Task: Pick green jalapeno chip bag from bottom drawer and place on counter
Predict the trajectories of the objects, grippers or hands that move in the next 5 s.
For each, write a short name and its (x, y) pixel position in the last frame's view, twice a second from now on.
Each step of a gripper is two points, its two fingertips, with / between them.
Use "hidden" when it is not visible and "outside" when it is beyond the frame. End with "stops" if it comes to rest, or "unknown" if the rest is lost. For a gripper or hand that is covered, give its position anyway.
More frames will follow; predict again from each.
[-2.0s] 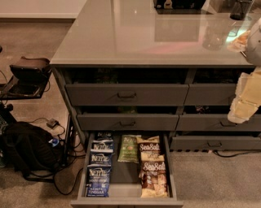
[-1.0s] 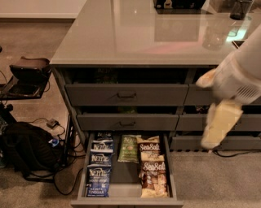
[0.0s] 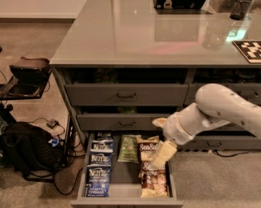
robot gripper: (153, 167)/(153, 122) (144, 164)/(145, 121) (141, 163)/(142, 122) (140, 160)/(144, 122) (137, 158)/(144, 124) (134, 159)/(140, 127) (133, 158)/(138, 129) (131, 154)/(136, 128) (129, 151)/(134, 128) (125, 152)/(132, 131) (122, 154)/(132, 133)

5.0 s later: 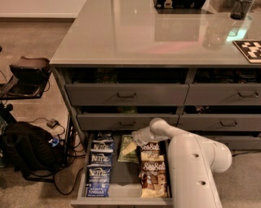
robot gripper: (122, 154)/(132, 133) (119, 157)/(132, 137) (118, 159)/(131, 139) (118, 160)/(130, 140) (117, 160)/(129, 141) (116, 161)/(129, 142) (116, 161)/(129, 142) (117, 163)/(130, 145) (117, 163)/(131, 146) (120, 160)/(130, 147) (125, 154)/(129, 149)

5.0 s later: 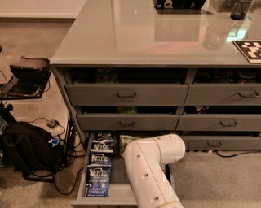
green jalapeno chip bag: (129, 147) (131, 146) (135, 143) (142, 143) (145, 141) (135, 147) (127, 157) (123, 163) (122, 165) (121, 159) (120, 153)
robot gripper: (125, 154)/(129, 149) (128, 151)/(132, 147) (133, 146)/(137, 143) (141, 148)/(144, 144) (144, 146)/(148, 142) (137, 152)/(140, 146) (129, 161)/(132, 154) (126, 168)/(128, 160) (125, 170)/(126, 163) (124, 166)/(126, 158) (123, 161)/(125, 153)

